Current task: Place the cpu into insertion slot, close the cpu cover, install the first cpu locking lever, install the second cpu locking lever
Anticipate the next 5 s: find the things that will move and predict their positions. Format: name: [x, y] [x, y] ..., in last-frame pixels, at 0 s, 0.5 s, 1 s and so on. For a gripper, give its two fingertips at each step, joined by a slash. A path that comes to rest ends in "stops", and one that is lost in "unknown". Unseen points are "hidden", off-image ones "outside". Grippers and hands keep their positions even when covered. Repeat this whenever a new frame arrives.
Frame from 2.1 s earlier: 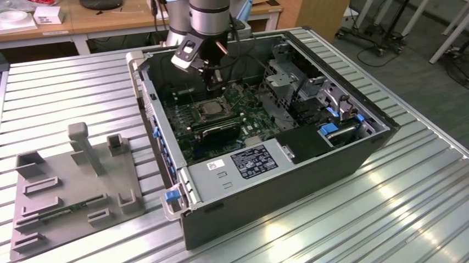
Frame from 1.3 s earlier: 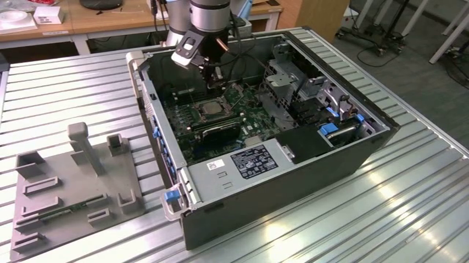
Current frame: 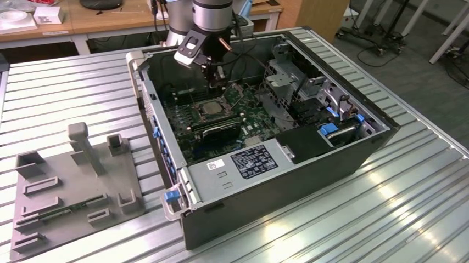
gripper: [214, 95]/[214, 95] [214, 94]/[214, 94] [214, 93]/[214, 93] [214, 92]/[214, 92] [214, 91]/[214, 91] [214, 91]/[214, 91] [214, 91]/[214, 91] [217, 90]/[217, 90] [221, 89]/[221, 89] [227, 88]/[227, 88] [233, 86]/[233, 86]

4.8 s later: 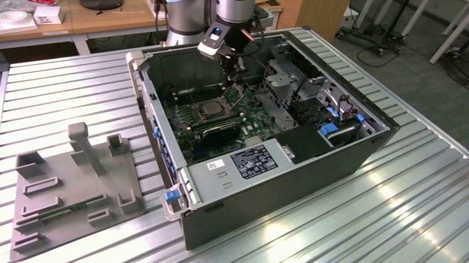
gripper: [230, 87]/[230, 87] [236, 85]/[236, 85] [242, 84]/[242, 84] [248, 83]/[248, 82] [248, 83]/[248, 82] [248, 84]/[248, 84] [248, 86]/[248, 86] [247, 88]/[247, 88] stops

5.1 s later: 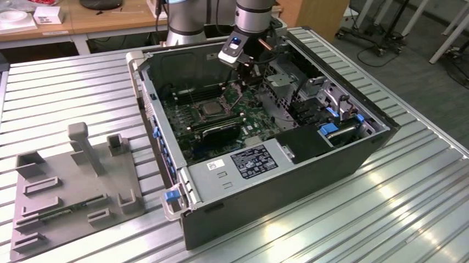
metal CPU socket cover: [232, 95] [227, 95] [223, 96] [219, 101] [215, 105] [213, 109] stops
gripper: [245, 90]/[245, 90] [240, 92]/[240, 92] [235, 93]/[235, 93] [231, 95]/[231, 94] [227, 96]/[227, 96] stops

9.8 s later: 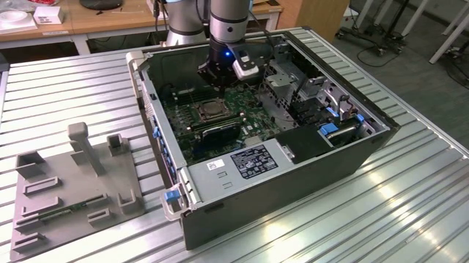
gripper: [222, 97]/[222, 97] [222, 97]/[222, 97] [222, 97]/[222, 97] [221, 98]/[221, 98] [221, 98]/[221, 98] [221, 99]/[221, 99] [220, 99]/[220, 99] [219, 100]/[218, 100] [217, 101]/[217, 101] stops

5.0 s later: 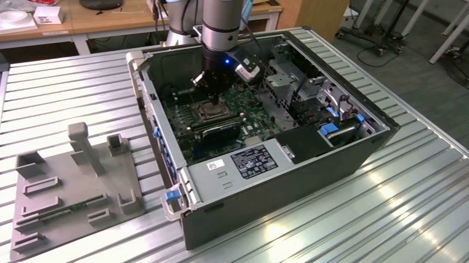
gripper: [215, 103]/[215, 103] [212, 105]/[212, 105] [212, 106]/[212, 106] [210, 106]/[210, 106] [207, 107]/[207, 107] [205, 108]/[205, 108] stops

